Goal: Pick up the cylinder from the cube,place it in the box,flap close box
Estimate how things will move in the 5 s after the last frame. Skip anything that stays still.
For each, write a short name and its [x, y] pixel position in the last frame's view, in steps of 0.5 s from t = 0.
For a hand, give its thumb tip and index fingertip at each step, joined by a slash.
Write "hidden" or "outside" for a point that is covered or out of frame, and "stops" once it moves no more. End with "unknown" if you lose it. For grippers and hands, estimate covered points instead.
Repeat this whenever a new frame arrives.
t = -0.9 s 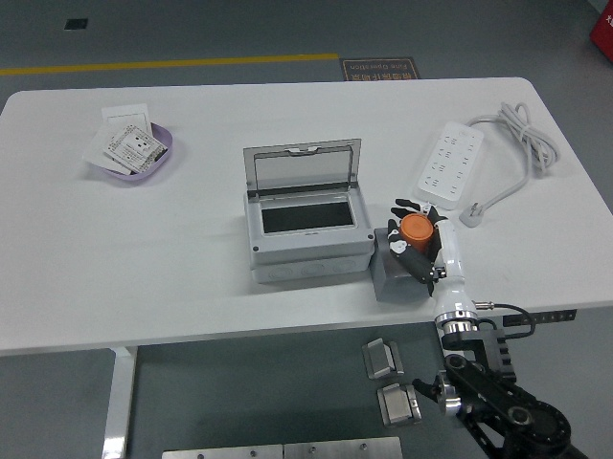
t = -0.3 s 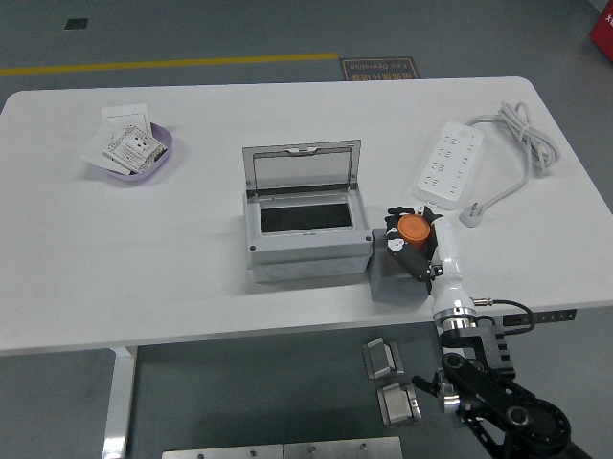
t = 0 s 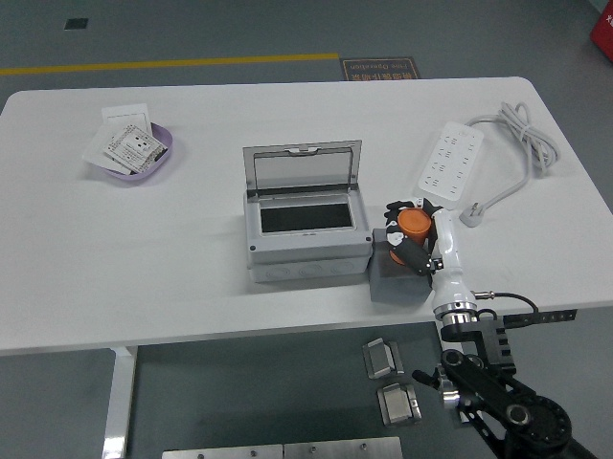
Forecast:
orange cylinder: [409, 236] [403, 208] [332, 183] [305, 190] [306, 195] [303, 201] [302, 214] stops
transparent box flap: [303, 166] [303, 166] [303, 166] [303, 166] [303, 166] [303, 166] [303, 166] [303, 166] [303, 166] [303, 176] [305, 196]
white and black robot hand: [389, 218]/[387, 206] [376, 191]/[371, 182] [306, 180]/[297, 171] [280, 199]/[269, 186] [282, 204]/[273, 192] [277, 210]/[265, 186] [270, 217]/[267, 175] [276, 168]/[279, 122] [277, 167]/[281, 122] [289, 192]/[294, 147] [290, 222]/[293, 176]
human hand on the left: outside [47, 55]/[49, 62] [151, 36]/[155, 48] [224, 70]/[233, 93] [201, 83]/[194, 107] [197, 91]/[195, 106] [188, 98]/[189, 107] [183, 100]/[186, 108] stops
human hand on the right: outside outside outside [269, 52]/[275, 57] [284, 140]/[293, 153] [292, 146]/[301, 163] [292, 138]/[300, 161] [291, 133]/[300, 158] [290, 132]/[300, 159] [290, 132]/[299, 162] [290, 132]/[298, 171]

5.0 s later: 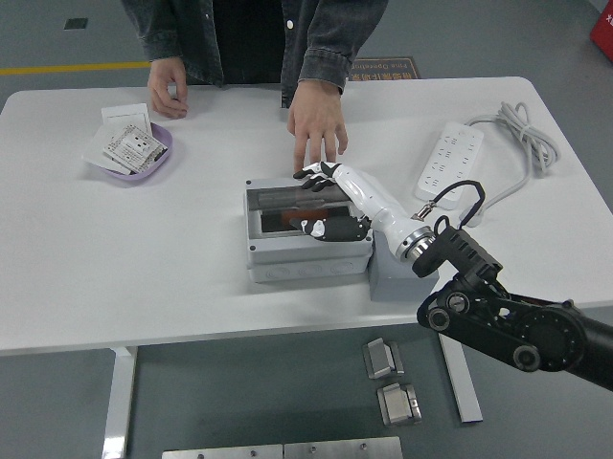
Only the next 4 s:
transparent box flap: [305, 196] [305, 206] stops
white and black robot hand: [290, 222]/[293, 176] [316, 212]/[322, 167] [381, 190]/[397, 153] [460, 168]/[481, 143] [452, 156]/[471, 136] [422, 147]/[439, 125] [453, 147]/[472, 125] [472, 153]/[492, 134] [475, 143]/[496, 123]
human hand on the left: [184, 101]/[186, 109] [131, 86]/[132, 94] [66, 83]/[62, 91] outside outside outside outside outside outside
human hand on the right: [290, 132]/[298, 171] [296, 122]/[305, 136] outside outside outside outside outside outside outside

